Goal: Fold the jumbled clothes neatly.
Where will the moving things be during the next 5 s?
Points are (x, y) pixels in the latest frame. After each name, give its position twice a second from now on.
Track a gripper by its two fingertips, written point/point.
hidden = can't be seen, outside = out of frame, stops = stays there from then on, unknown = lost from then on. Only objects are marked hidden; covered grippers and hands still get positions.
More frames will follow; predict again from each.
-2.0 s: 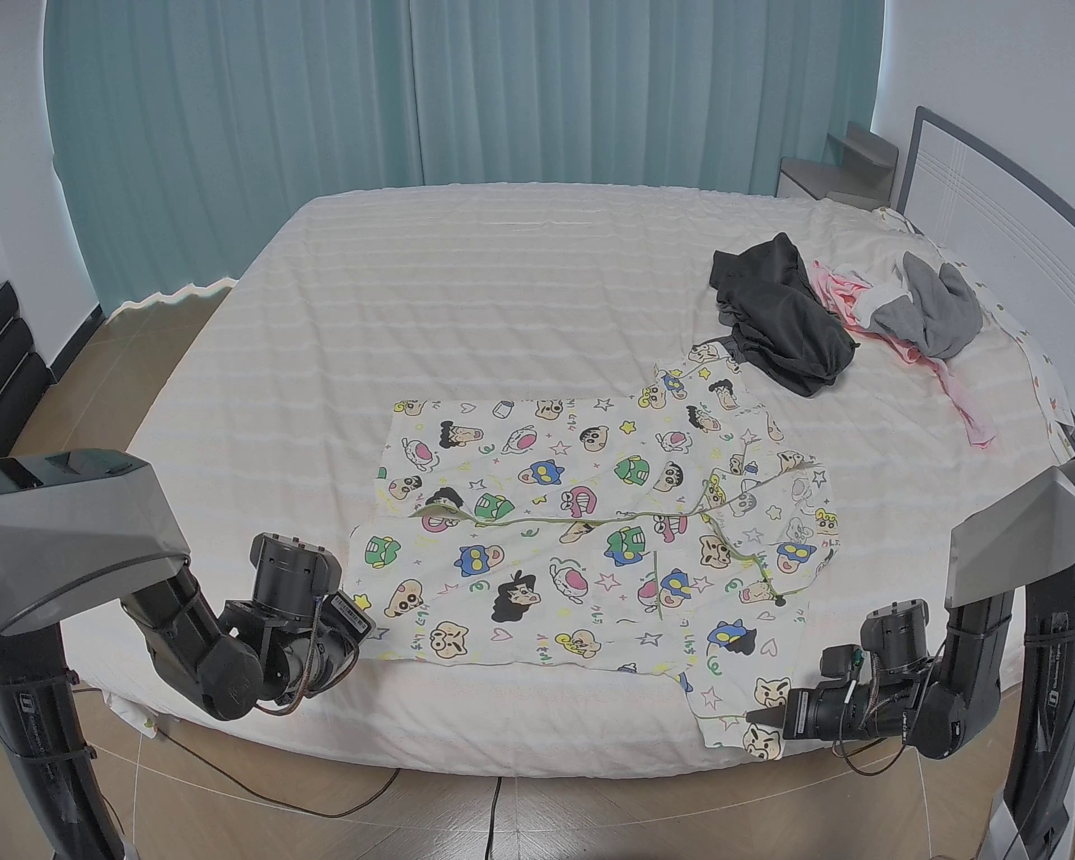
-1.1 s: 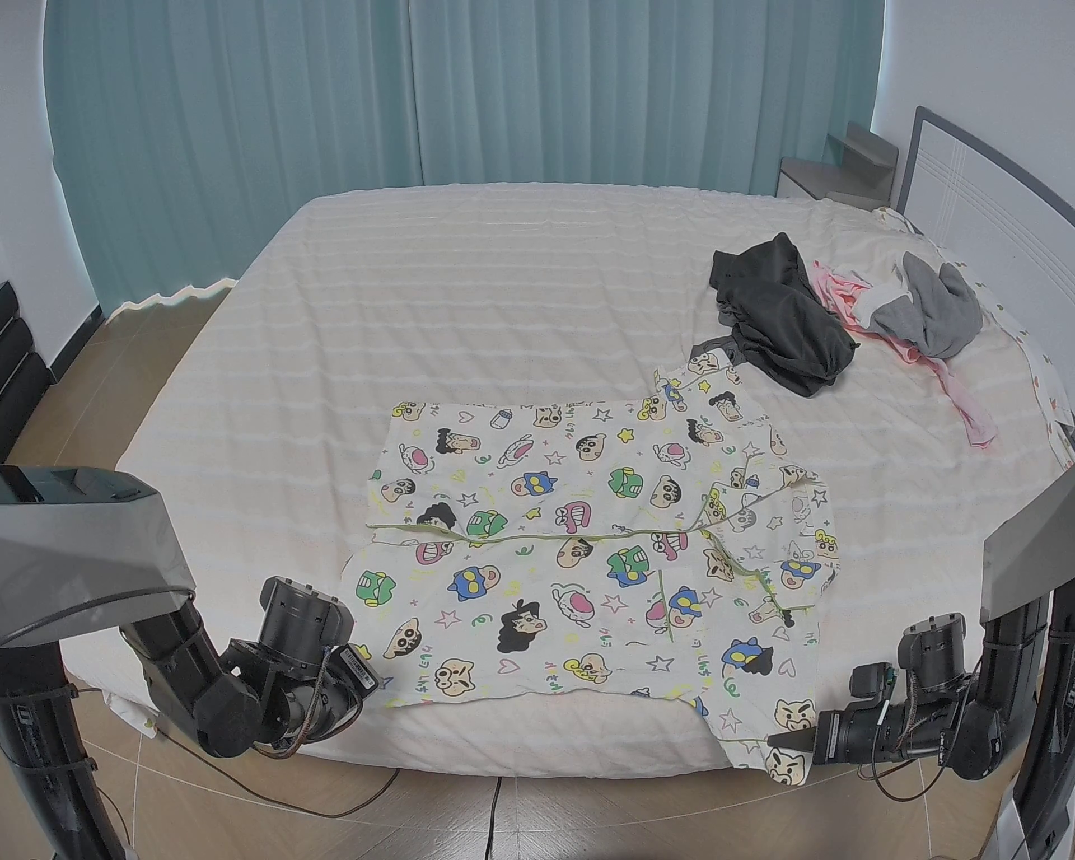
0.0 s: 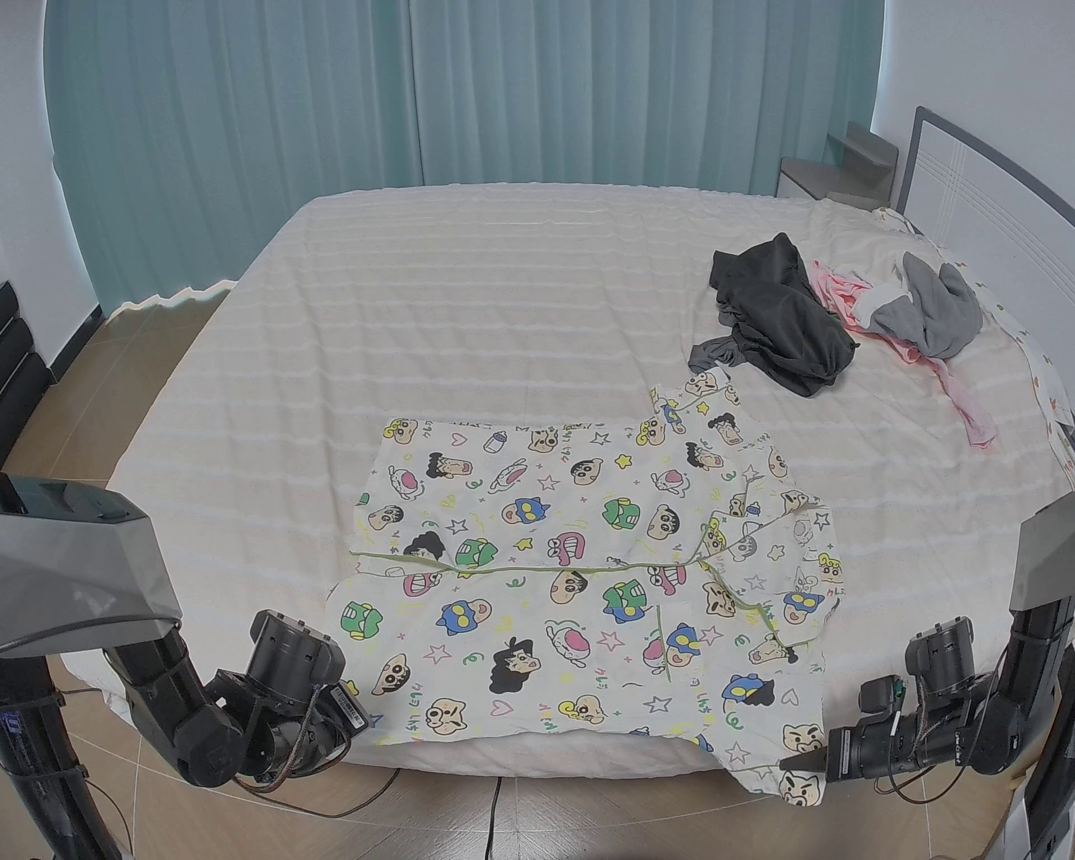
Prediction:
white cartoon-print pajama shirt: (606, 581) (606, 566) (606, 532) stops
robot's left gripper: (346, 723)/(348, 721) (355, 665)/(358, 662) (373, 560)/(375, 557) (385, 529)/(387, 526) (367, 549)/(403, 504) (340, 567)/(385, 503) (342, 637)/(371, 554) (331, 672)/(338, 590) (329, 686)/(335, 605) stops
robot's right gripper: (782, 759)/(785, 759) (790, 683)/(792, 683) (797, 590)/(799, 591) (787, 548)/(789, 550) (787, 552)/(789, 554) (787, 524)/(817, 558) (822, 517)/(849, 562) (767, 547)/(794, 608) (753, 540)/(784, 597) (748, 524)/(780, 577) (768, 552)/(770, 555)

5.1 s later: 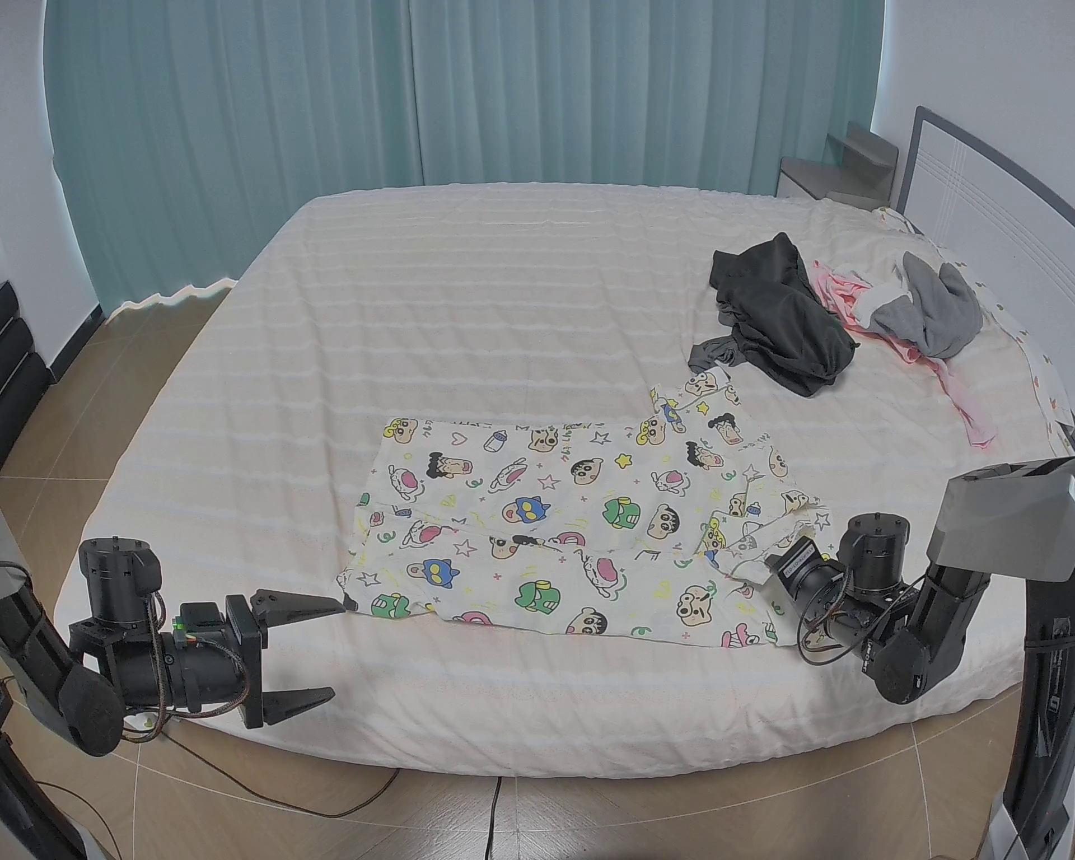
robot's right gripper: (769, 551)/(771, 554) (768, 537)/(770, 540) (769, 486)/(771, 489) (770, 483)/(773, 487) (779, 518)/(782, 521) (779, 537)/(782, 540) (792, 560)/(800, 569) (760, 560)/(807, 613) (744, 541)/(789, 597) (749, 530)/(790, 586) (768, 562)/(775, 571)

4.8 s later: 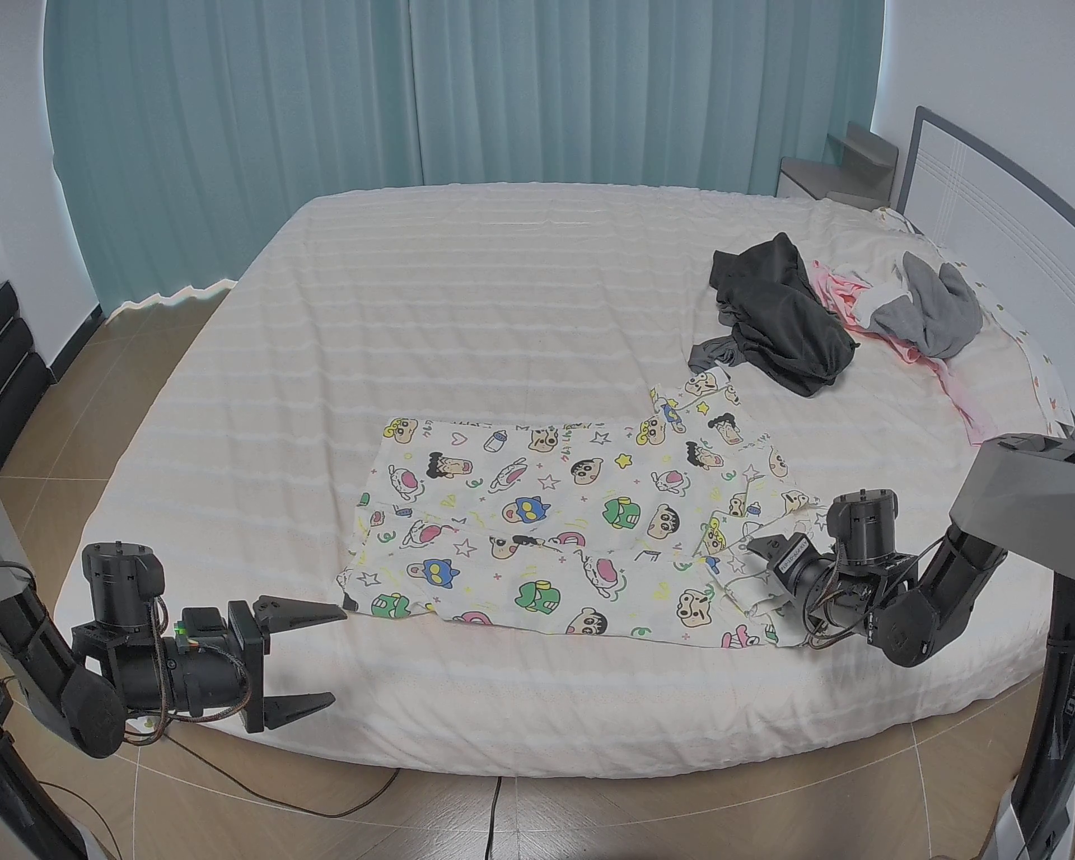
robot's right gripper: (751, 538)/(786, 585) (775, 568)/(776, 571) (772, 555)/(774, 558) (779, 523)/(781, 526) (777, 580)/(780, 583) (769, 608)/(771, 611) (755, 588)/(804, 642) (739, 512)/(787, 572) (758, 517)/(797, 573) (776, 549)/(813, 603) (799, 512)/(830, 572)

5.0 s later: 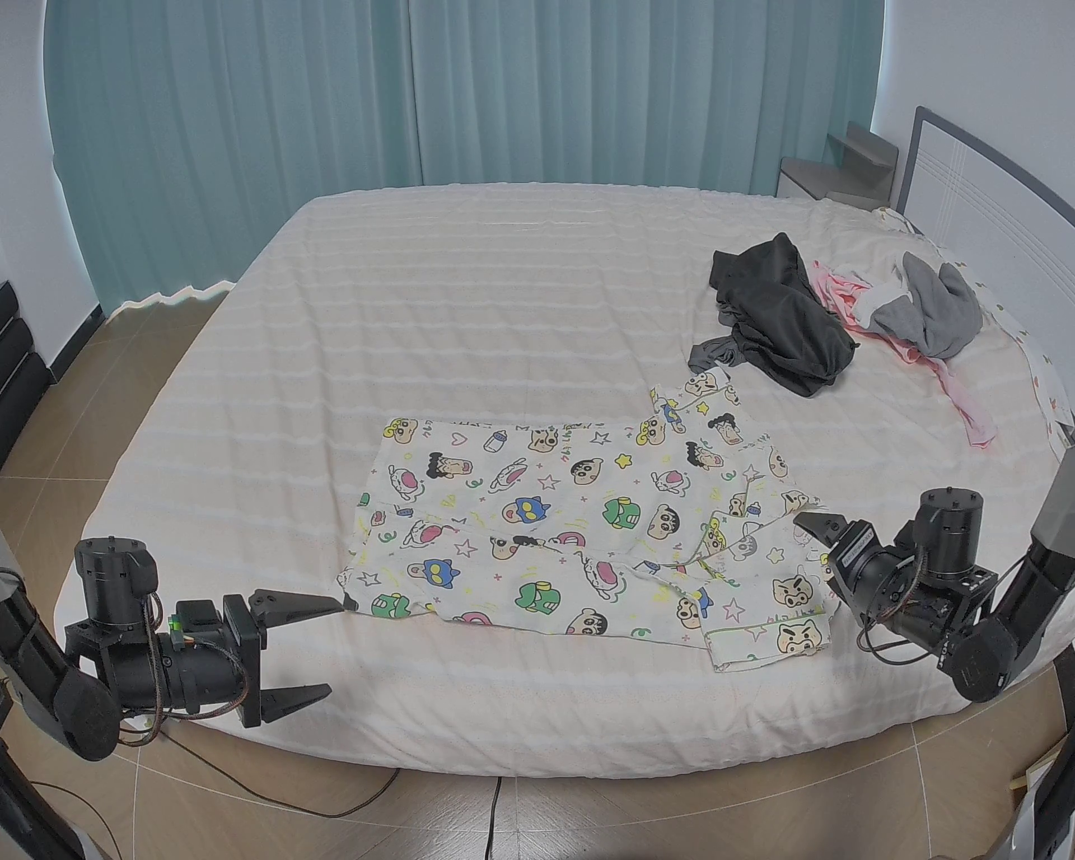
white cartoon-print pajama shirt: (606, 527) (606, 543) (604, 568) (603, 588) (603, 589) stops
robot's left gripper: (326, 685)/(334, 605) (328, 618)/(348, 541) (334, 616)/(370, 556) (314, 608)/(376, 595) (332, 579)/(389, 576) (345, 593)/(399, 598) (349, 591)/(403, 601) (371, 605)/(374, 606) (361, 619)/(363, 620) (342, 620)/(345, 620) (337, 642)/(340, 642)
robot's right gripper: (799, 512)/(830, 572) (813, 498)/(839, 564) (814, 498)/(839, 563) (811, 500)/(836, 564) (802, 509)/(830, 572) (797, 518)/(826, 580) (794, 522)/(823, 583) (790, 528)/(820, 588) stops

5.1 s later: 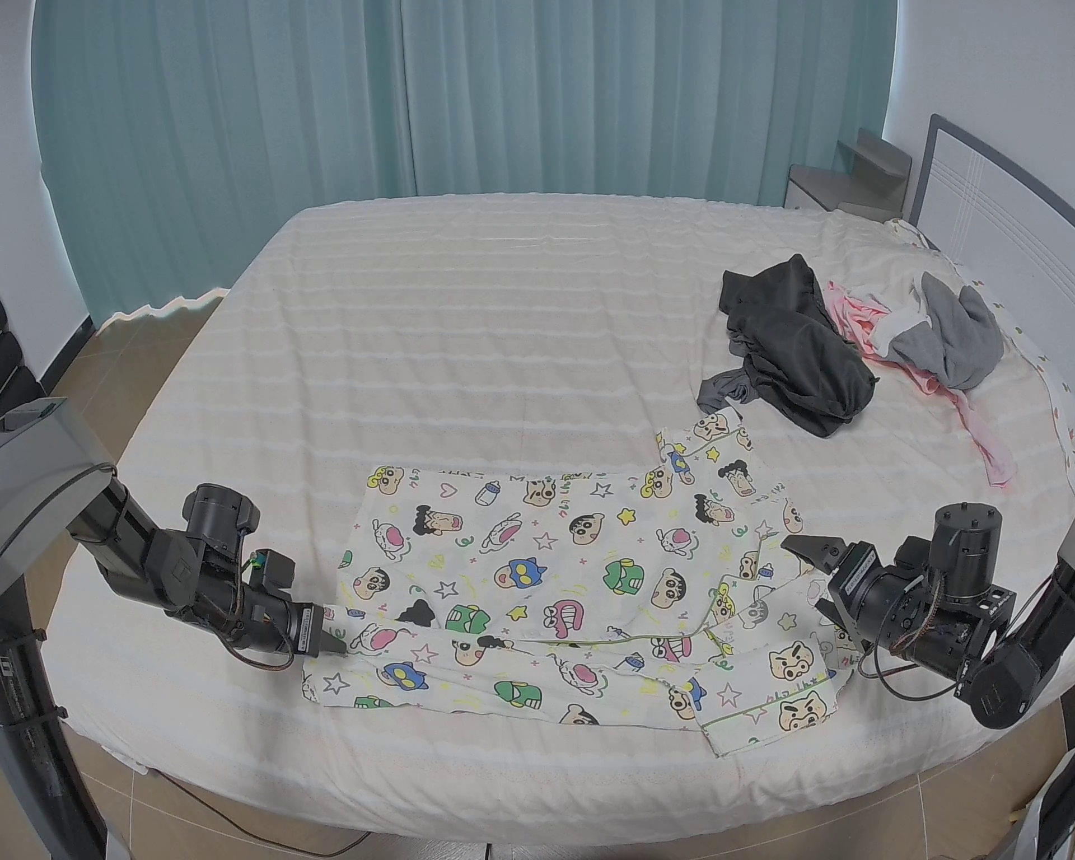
white cartoon-print pajama shirt: (600, 596) (600, 596) (600, 596) (600, 596) (600, 596) (600, 596) (600, 594) (600, 591) (600, 590) (600, 595) (601, 623)
robot's left gripper: (337, 643)/(340, 643) (313, 649)/(366, 652) (306, 663)/(355, 641) (321, 691)/(361, 662) (320, 704)/(359, 678) stops
robot's right gripper: (787, 534)/(819, 594) (797, 558)/(838, 601) (790, 614)/(835, 624) (769, 618)/(808, 620) (756, 637)/(792, 635) (778, 637)/(780, 637) (787, 607)/(788, 607) (790, 597)/(792, 597) (794, 589)/(795, 589) (792, 574)/(821, 584) (808, 549)/(838, 561)

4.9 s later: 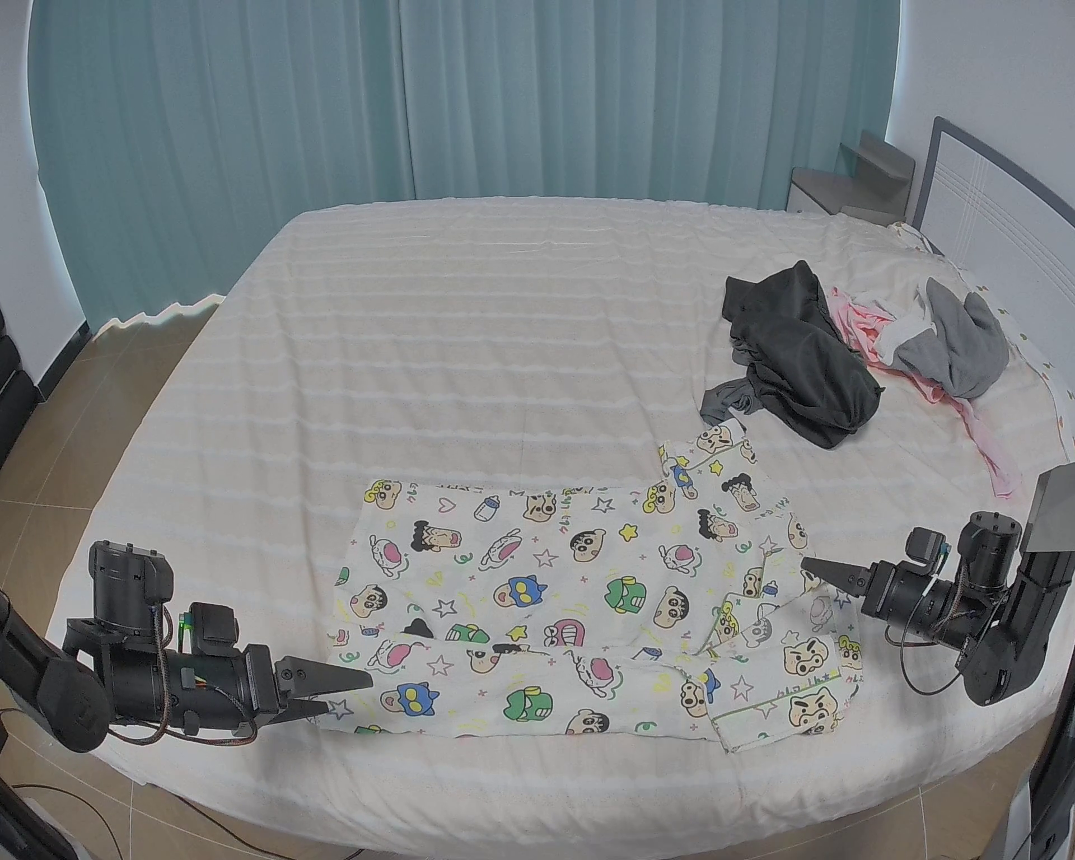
white cartoon-print pajama shirt: (601, 610) (601, 675) (603, 692) (603, 692) (603, 692) (602, 692) (599, 691) stops
robot's left gripper: (323, 705)/(363, 678) (322, 698)/(361, 671) (300, 570)/(353, 540) (340, 561)/(397, 551) (354, 579)/(410, 569) (380, 576)/(383, 575) (363, 564)/(365, 564) (365, 564)/(367, 563) (365, 565)/(367, 564) (355, 548)/(358, 548) (350, 540)/(353, 539)
robot's right gripper: (806, 554)/(835, 565) (805, 548)/(836, 559) (802, 552)/(832, 562) (795, 560)/(826, 569) (789, 564)/(820, 572) (769, 542)/(803, 559) (754, 508)/(792, 531) (733, 520)/(773, 540) (747, 540)/(748, 541) (761, 522)/(763, 523) (777, 503)/(779, 504)

